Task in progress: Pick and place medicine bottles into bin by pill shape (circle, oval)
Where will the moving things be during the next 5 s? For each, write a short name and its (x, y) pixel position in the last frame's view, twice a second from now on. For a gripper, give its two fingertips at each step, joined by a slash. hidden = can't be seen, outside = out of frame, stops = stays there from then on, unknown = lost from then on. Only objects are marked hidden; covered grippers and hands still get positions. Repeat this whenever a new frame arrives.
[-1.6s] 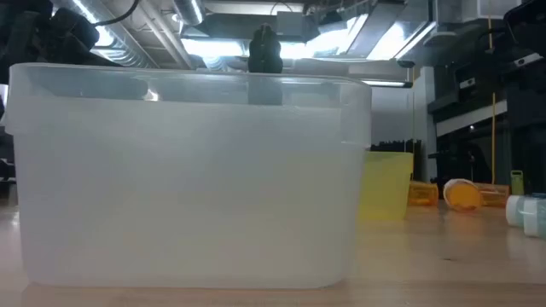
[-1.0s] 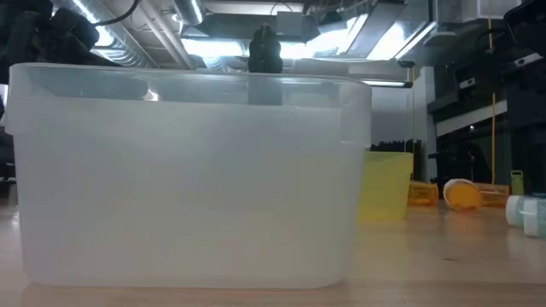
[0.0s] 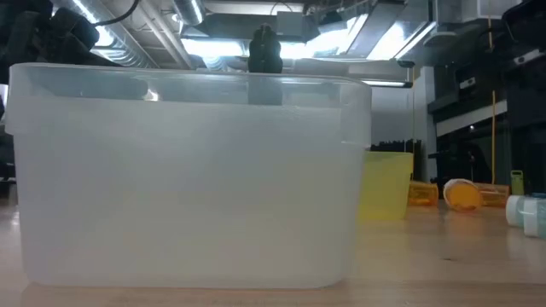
left gripper: (130, 72)/(143, 90) (131, 71)/(144, 89) (132, 71)/(145, 89) (133, 64)/(145, 82) (139, 29)/(148, 50) (142, 9)/(150, 32) (184, 20)/(184, 39) (262, 17)/(260, 35) (284, 28)/(280, 42) (298, 36)/(294, 50) (302, 39)/(297, 57)
right gripper: outside outside outside (449, 1)/(433, 22) (441, 7)/(428, 32) (437, 10)/(425, 38) (429, 23)/(423, 47) (424, 41)/(421, 64) (423, 62)/(421, 83) (422, 76)/(421, 96) (421, 79)/(421, 100)

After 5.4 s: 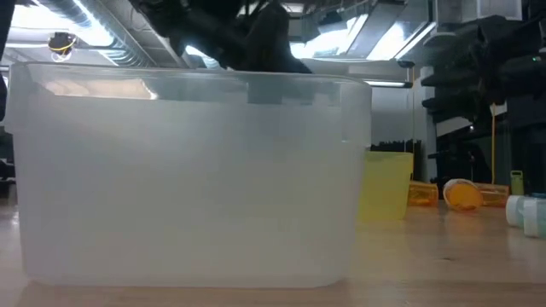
left gripper: (319, 80)/(311, 103) (275, 113)/(251, 124) stops
right gripper: (421, 82)/(421, 103) (421, 90)/(423, 110) (414, 68)/(416, 88) (414, 103)/(427, 112) (415, 121)/(432, 123) (423, 140)/(440, 140) (424, 157)/(436, 153) (417, 182)/(424, 174) (422, 185)/(420, 180) (419, 188)/(418, 182) (421, 195)/(420, 190)

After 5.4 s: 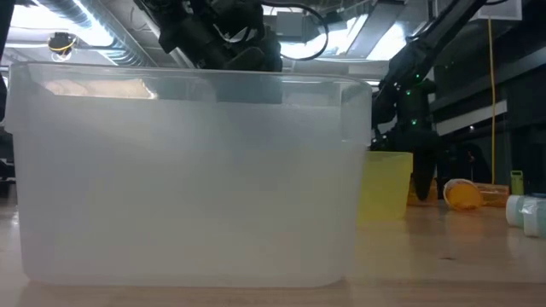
orange pill bottle with white cap: (417, 192) (422, 135) (426, 78) (416, 41) (379, 40) (359, 63) (350, 14) (306, 6) (275, 6) (264, 12) (258, 79)
right gripper: (422, 200)/(421, 195) (428, 142)/(425, 140) (433, 84)/(429, 84) (420, 43)/(419, 48) (375, 43)/(382, 50) (355, 71)/(364, 75) (352, 4)/(350, 20) (308, 2)/(306, 15) (277, 0)/(276, 13) (269, 0)/(270, 14) (265, 0)/(268, 17)

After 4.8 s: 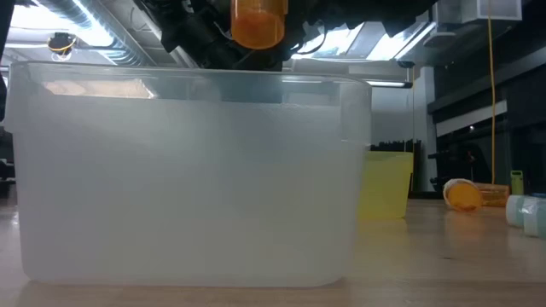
orange pill bottle with white cap: (258, 13) (258, 179) hidden hidden hidden hidden hidden hidden hidden hidden hidden
orange pill bottle with white cap: (462, 194) (462, 194) (462, 194) (462, 194) (462, 194) (462, 194) (462, 194) (479, 195) (483, 195) (481, 195) (491, 196)
right gripper: (266, 0)/(268, 15) (264, 0)/(269, 19) (325, 17)/(324, 41) (385, 35)/(380, 63) (399, 100)/(411, 108) (403, 130)/(427, 134) (428, 149)/(461, 151) (444, 182)/(487, 178) (443, 182)/(489, 178) (456, 177)/(511, 174) (469, 192)/(521, 188)

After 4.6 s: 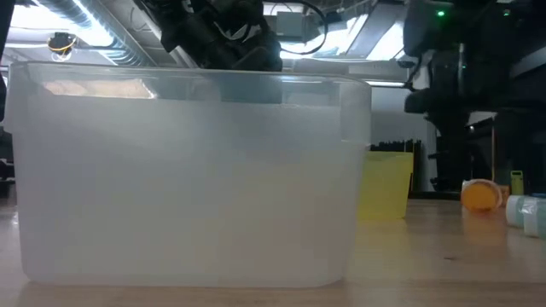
orange pill bottle with white cap: (481, 195) (493, 196) (480, 195) (470, 195) (450, 183) (393, 124) (351, 78) (313, 36) (281, 47) hidden hidden
right gripper: (459, 176)/(517, 173) (471, 196)/(522, 192) (456, 198)/(494, 193) (446, 205)/(475, 199) (429, 197)/(449, 190) (381, 126)/(398, 122) (343, 77)/(354, 79) (308, 34)/(313, 42) (278, 0)/(279, 14) (273, 0)/(275, 19) (294, 0)/(297, 18)

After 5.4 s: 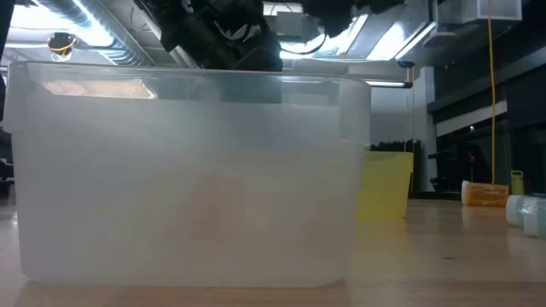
orange pill bottle with white cap: (485, 194) (485, 194) (485, 194) (485, 194) (485, 194) (476, 194) (460, 194) (444, 194) (440, 194) (434, 185) (427, 173)
right gripper: (311, 0)/(316, 17) (371, 13)/(363, 55) (413, 82)/(433, 83) (441, 103)/(464, 104) (454, 151)/(476, 147) (457, 180)/(472, 174) (453, 189)/(459, 182) (450, 198)/(445, 191) (438, 200)/(440, 194) (436, 197)/(436, 190) (427, 183)/(430, 178)

